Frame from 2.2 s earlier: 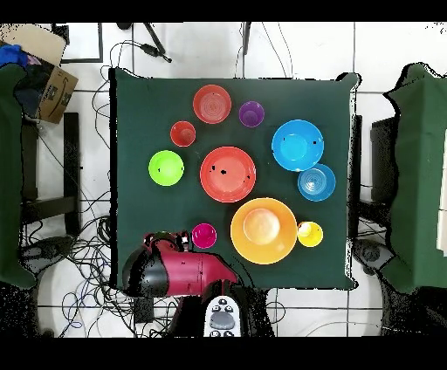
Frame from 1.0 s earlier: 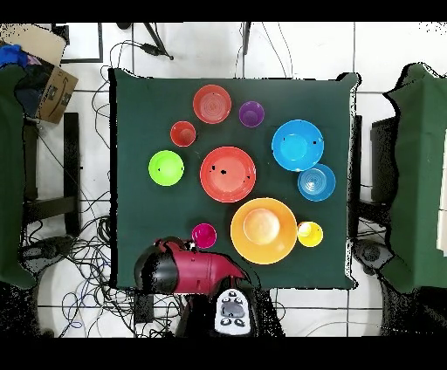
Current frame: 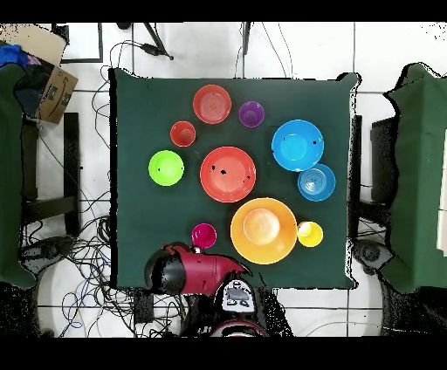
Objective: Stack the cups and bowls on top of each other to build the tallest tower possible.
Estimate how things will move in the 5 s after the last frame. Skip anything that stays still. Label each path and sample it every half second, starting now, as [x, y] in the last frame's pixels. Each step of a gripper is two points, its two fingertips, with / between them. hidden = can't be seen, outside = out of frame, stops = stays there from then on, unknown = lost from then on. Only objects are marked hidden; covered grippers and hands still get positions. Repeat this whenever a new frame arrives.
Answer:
gripper: [181, 247]/[195, 246] [185, 246]/[198, 246] [187, 236]/[200, 236] [184, 217]/[197, 217] [186, 197]/[200, 197] [188, 182]/[201, 183] [186, 173]/[199, 173] [182, 166]/[196, 167] [183, 158]/[196, 159] [185, 142]/[199, 143] [181, 127]/[196, 128]

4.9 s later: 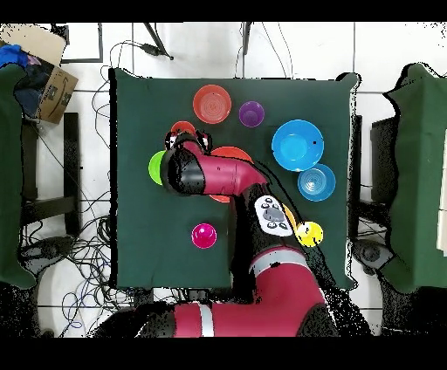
small red cup: [183, 133] [183, 133] [185, 135] [189, 139] [187, 137] [181, 134] [178, 134] [176, 133] [177, 129] [186, 121] [203, 118]
gripper: [182, 129]/[196, 129] [186, 130]/[199, 131] [194, 139]/[207, 139] [197, 141]/[210, 142] [194, 141]/[207, 142] [188, 134]/[200, 135] [189, 133]/[189, 133] [188, 132]/[188, 132] [191, 127]/[191, 127] [201, 120]/[201, 120] [218, 117]/[218, 117]

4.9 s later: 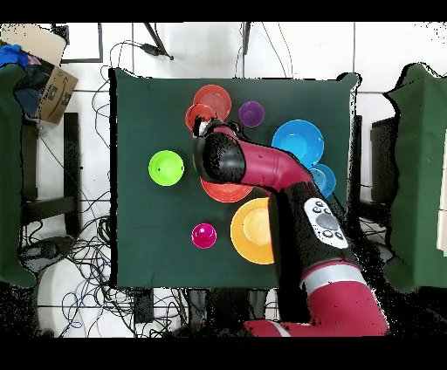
small red cup: [200, 119] [212, 118] [220, 122] [231, 123] [241, 120] [247, 110] [249, 106] [249, 110] [247, 115] [249, 114] [256, 115]
gripper: [215, 118]/[215, 118] [226, 118]/[226, 118] [233, 122]/[233, 122] [244, 122]/[244, 122] [254, 118]/[254, 118] [261, 108]/[261, 108] [262, 101]/[262, 101] [262, 107]/[262, 107] [260, 111]/[260, 111] [261, 110]/[261, 110] [269, 110]/[269, 110]

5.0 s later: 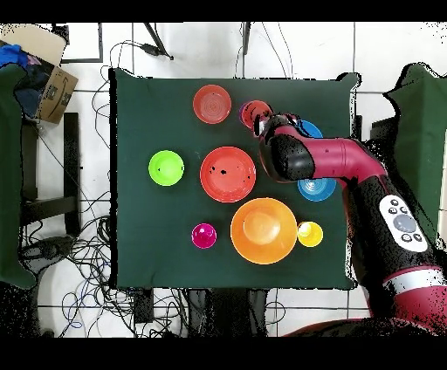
small red cup: [256, 115] [254, 118] [251, 121] [250, 117] [246, 112] stops
gripper: [269, 110]/[269, 110] [267, 113]/[267, 113] [260, 118]/[260, 118] [261, 114]/[261, 114] [256, 106]/[256, 106] stops

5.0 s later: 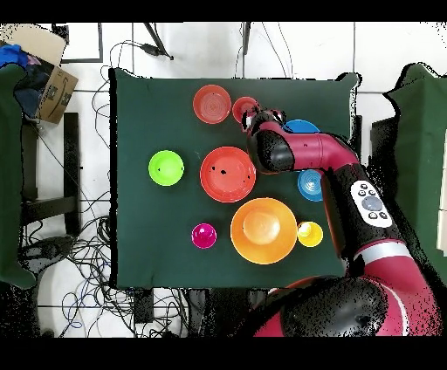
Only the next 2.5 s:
gripper: [257, 106]/[257, 106] [250, 107]/[263, 106] [250, 107]/[263, 106] [250, 107]/[263, 106] [246, 111]/[259, 110] [246, 115]/[260, 114]

